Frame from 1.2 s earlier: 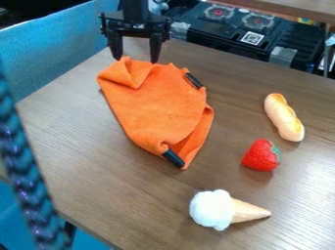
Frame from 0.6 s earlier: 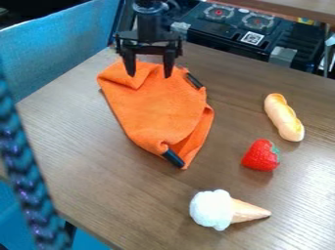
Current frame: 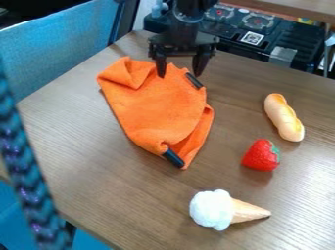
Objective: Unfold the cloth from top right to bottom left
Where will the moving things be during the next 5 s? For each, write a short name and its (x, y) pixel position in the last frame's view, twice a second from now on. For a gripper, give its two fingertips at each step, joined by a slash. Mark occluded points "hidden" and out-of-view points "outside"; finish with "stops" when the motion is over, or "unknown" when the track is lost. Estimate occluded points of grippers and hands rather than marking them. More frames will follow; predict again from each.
orange cloth: (160, 108) (160, 108) (160, 108) (160, 108) (160, 107) (162, 107) (161, 108) (155, 111) (149, 114) (143, 116) (137, 118)
black robot gripper: (162, 78)/(197, 77) (174, 70)/(206, 67) (177, 78)/(205, 75) (179, 87)/(203, 84) (184, 89)/(194, 89) (186, 80)/(192, 80) (170, 68)/(176, 67) (135, 73)/(142, 70) (99, 77)/(108, 74) (78, 79)/(86, 75) (65, 81)/(73, 73)

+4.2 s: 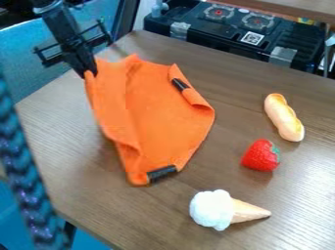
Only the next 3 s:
orange cloth: (147, 115) (141, 117) (135, 119) (131, 120) (128, 120) (123, 121) (119, 121)
black robot gripper: (85, 79)/(95, 76) (72, 80)/(81, 74) (60, 81)/(67, 73) (52, 85)/(60, 77) (49, 91)/(56, 85) (34, 98)/(42, 91) (25, 101)/(33, 95)

